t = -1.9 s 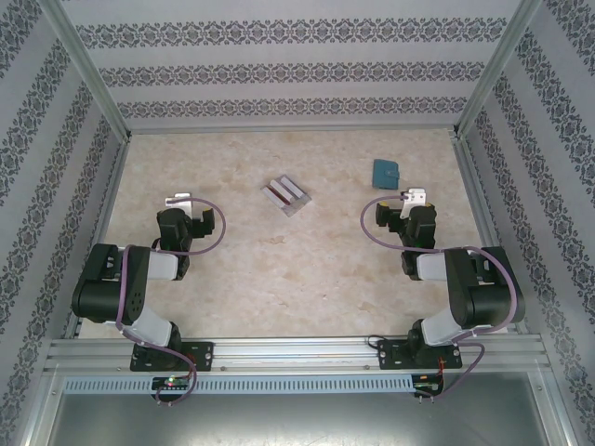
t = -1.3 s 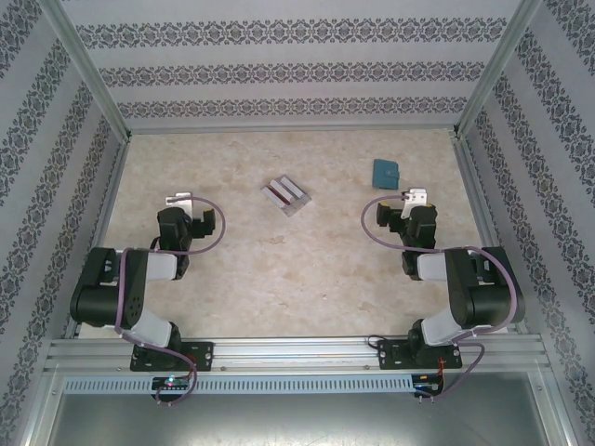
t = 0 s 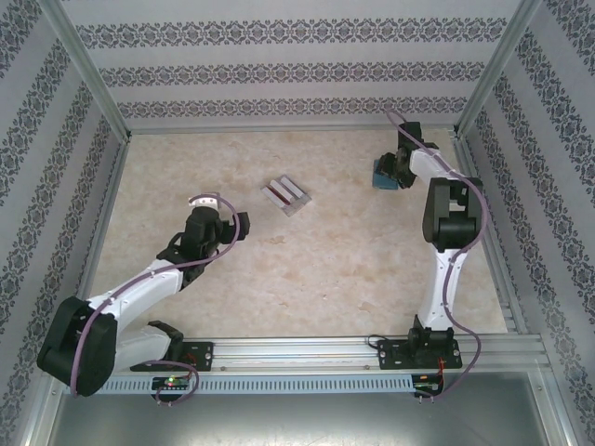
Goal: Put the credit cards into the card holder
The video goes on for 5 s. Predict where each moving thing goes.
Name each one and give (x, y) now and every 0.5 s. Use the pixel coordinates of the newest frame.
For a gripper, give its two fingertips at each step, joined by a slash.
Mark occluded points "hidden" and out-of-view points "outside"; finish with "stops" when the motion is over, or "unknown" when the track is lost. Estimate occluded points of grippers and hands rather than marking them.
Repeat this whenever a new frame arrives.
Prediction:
teal card holder: (386, 174) (379, 177) (375, 184) (370, 191) (369, 192) (367, 192) (368, 192) (357, 207) (316, 264) (307, 276) (306, 275)
robot's left gripper: (210, 218)/(242, 216) (205, 219)/(237, 216) (208, 222)/(240, 219) (214, 223)/(245, 221) (222, 223)/(252, 221) (227, 223)/(257, 222) (226, 221)/(256, 219) (226, 219)/(256, 218) (230, 222)/(260, 220) (233, 224)/(260, 223) (252, 264)/(270, 257)
robot's right gripper: (383, 172)/(400, 180) (383, 184)/(389, 186) (352, 236)/(357, 237) (357, 177)/(385, 188) (365, 183)/(392, 193) (355, 185)/(382, 195) (357, 191)/(379, 198) (354, 206)/(375, 209) (301, 274)/(327, 270) (298, 274)/(325, 268) (303, 276)/(320, 276)

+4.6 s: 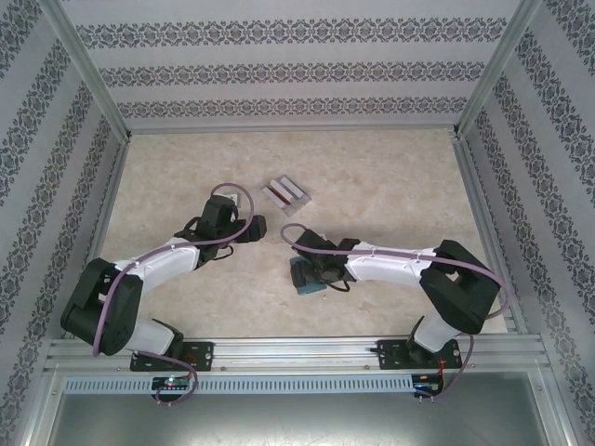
teal card holder: (308, 275) (306, 275) (284, 274) (279, 272) (272, 256) (269, 248) (261, 255) (262, 257) (263, 257) (278, 268) (283, 271)
robot's left gripper: (235, 225)/(262, 224) (258, 269)/(271, 263) (269, 276)/(278, 271) (259, 275)/(274, 268) (258, 252)/(267, 244) (264, 239)/(264, 238) (255, 247)/(256, 247) (258, 249)/(259, 249) (258, 248)/(259, 248) (253, 261)/(272, 250) (263, 264)/(284, 252)
robot's right gripper: (300, 276)/(326, 272) (302, 275)/(317, 276) (284, 275)/(290, 277) (277, 277)/(280, 279) (270, 260)/(271, 261) (276, 250)/(282, 257) (278, 255)/(287, 255) (263, 257)/(275, 256) (277, 253)/(278, 253) (298, 261)/(299, 261) (300, 259)/(300, 259)

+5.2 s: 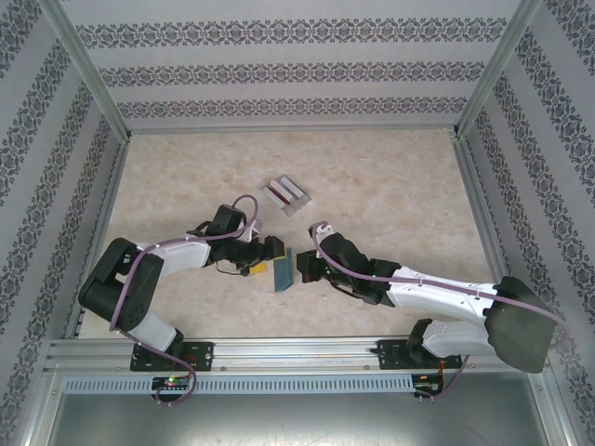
robot's left gripper: (267, 267)/(286, 256) (270, 267)/(287, 257) (267, 266)/(279, 261) (268, 262)/(278, 258) (275, 259)/(275, 259) (278, 258)/(278, 258) (277, 259)/(281, 257) (273, 259)/(276, 258) (274, 261)/(274, 261) stops
robot's right gripper: (297, 258)/(298, 258) (295, 258)/(295, 257) (305, 256)/(305, 256) (316, 260)/(317, 260) (307, 265)/(327, 262) (279, 268)/(300, 266) (280, 271)/(293, 272) (284, 273)/(295, 274) (278, 272)/(296, 273) (276, 273)/(288, 273) (283, 275)/(293, 275)

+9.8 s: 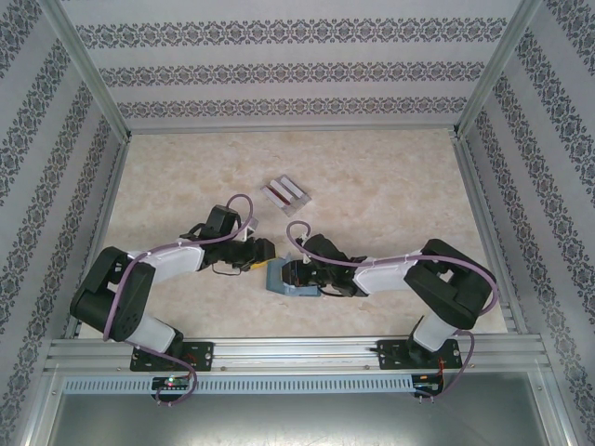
clear plastic card stand: (286, 195) (286, 195) (286, 195) (286, 195) (286, 195) (286, 195) (286, 195) (286, 195) (286, 190) (288, 186) (293, 185)
robot's left gripper: (267, 262)/(277, 256) (268, 262)/(272, 260) (271, 264)/(271, 264) (268, 266)/(269, 266) (268, 262)/(270, 261) (259, 257)/(275, 252) (241, 235)/(265, 228) (198, 248)/(226, 237) (202, 240)/(229, 229) (206, 240)/(234, 230) (215, 239)/(242, 229)
robot's right gripper: (283, 274)/(289, 274) (284, 274)/(292, 274) (281, 274)/(291, 273) (301, 258)/(322, 254) (284, 280)/(293, 277) (289, 260)/(303, 258) (291, 212)/(315, 204) (268, 198)/(291, 182) (285, 194)/(304, 179) (295, 186)/(306, 177) (294, 183)/(295, 182)

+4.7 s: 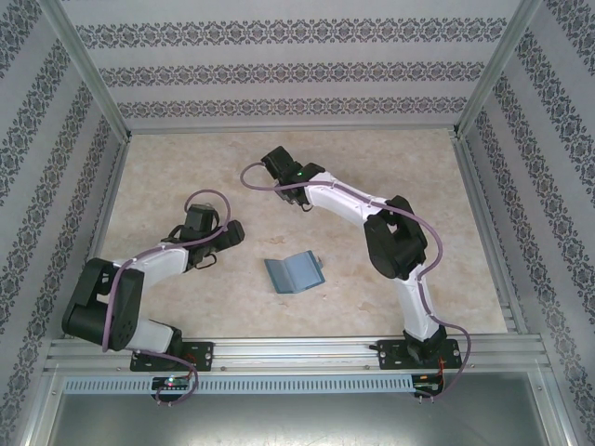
teal card holder: (295, 272) (295, 272) (295, 272) (295, 275) (296, 278) (297, 282) (297, 282) (297, 282) (296, 284) (295, 287) (294, 290)
clear plastic card stand: (289, 186) (296, 184) (302, 182) stops
blue credit card: hidden hidden (305, 240) (303, 252) (301, 264) (299, 277) (297, 278) (294, 279) (294, 280) (290, 283) (286, 285)
robot's left gripper: (210, 241)/(238, 231) (218, 237)/(244, 228) (246, 244)/(266, 239) (268, 276)/(271, 276) (264, 283)/(266, 283) stops
robot's right gripper: (297, 182)/(299, 180) (294, 180)/(295, 180) (311, 238)/(312, 237) (305, 269)/(305, 269) (310, 274)/(310, 274) (306, 277)/(306, 277) (304, 276)/(304, 276) (296, 278)/(297, 279) (300, 282)/(300, 282) (294, 287)/(294, 287) (292, 288)/(292, 288)

